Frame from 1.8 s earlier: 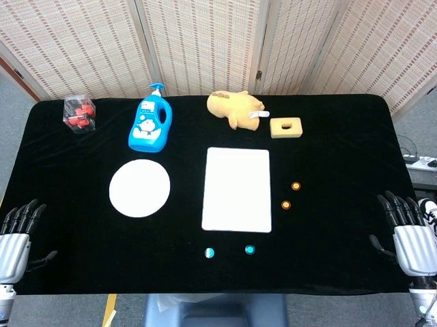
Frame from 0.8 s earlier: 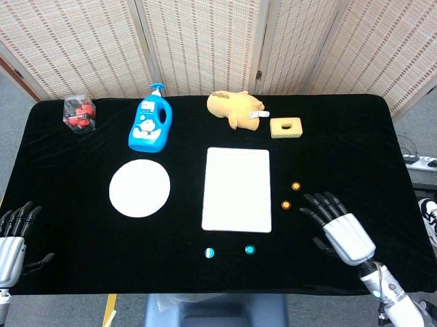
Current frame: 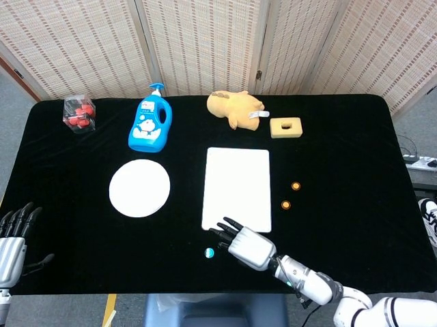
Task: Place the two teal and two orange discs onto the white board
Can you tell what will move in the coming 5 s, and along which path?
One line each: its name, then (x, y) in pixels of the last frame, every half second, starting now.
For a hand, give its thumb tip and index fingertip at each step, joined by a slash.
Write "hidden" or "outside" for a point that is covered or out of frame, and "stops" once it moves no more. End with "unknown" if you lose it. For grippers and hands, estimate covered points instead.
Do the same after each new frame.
teal disc: (210, 253) (210, 253) hidden hidden hidden hidden (212, 213) stops
right robot hand: (232, 255)/(218, 245) (216, 256)/(204, 246) (211, 256)/(200, 246) (210, 255)/(200, 246) (208, 247)/(198, 238) (210, 231)/(200, 220) (217, 217)/(203, 201) (241, 235)/(222, 218) (253, 250)/(239, 238) (253, 254)/(242, 243) (251, 251)/(241, 241)

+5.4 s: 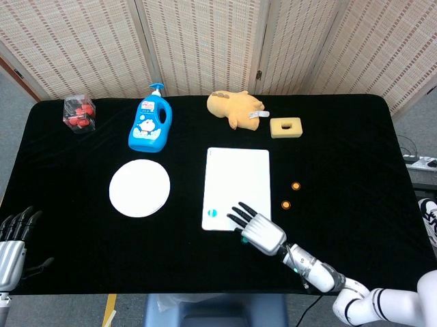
teal disc: (245, 239) (228, 219) (225, 215) stops
orange disc: (286, 205) (286, 205) (286, 205) (286, 205) hidden hidden (286, 205) (286, 206) (273, 203) (245, 197) (223, 193)
right robot hand: (249, 243)/(236, 231) (233, 223)/(220, 210) (230, 219)/(217, 205) (236, 214)/(224, 199) (268, 206)/(258, 188) (286, 209)/(279, 191) (290, 211)/(284, 195) (289, 211)/(284, 196) (277, 208)/(271, 194) (248, 202)/(243, 190) (226, 198)/(221, 187)

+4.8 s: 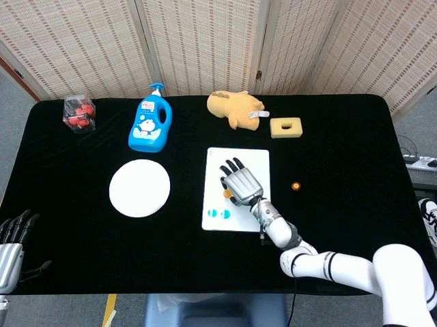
orange disc: (227, 193) (216, 191) stops
orange disc: (296, 186) (296, 186) (296, 186) hidden (296, 186) (296, 186) (296, 186) (289, 187) (262, 190) (239, 191) (228, 192)
right robot hand: (231, 198)/(225, 187) (220, 197)/(214, 185) (218, 197)/(208, 178) (268, 184)/(261, 163) (294, 188)/(290, 170) (299, 192)/(296, 178) (298, 191)/(295, 179) (292, 192)/(288, 181) (265, 196)/(260, 184) (243, 197)/(237, 185) (231, 197)/(226, 186)

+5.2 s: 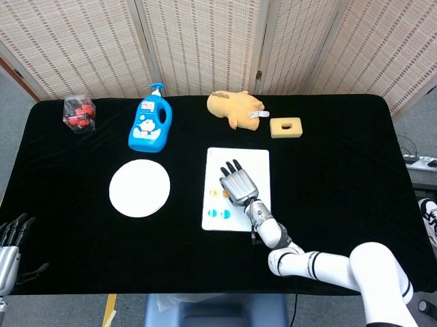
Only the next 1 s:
right robot hand: (230, 198)/(224, 187) (230, 198)/(219, 177) (266, 183)/(255, 151)

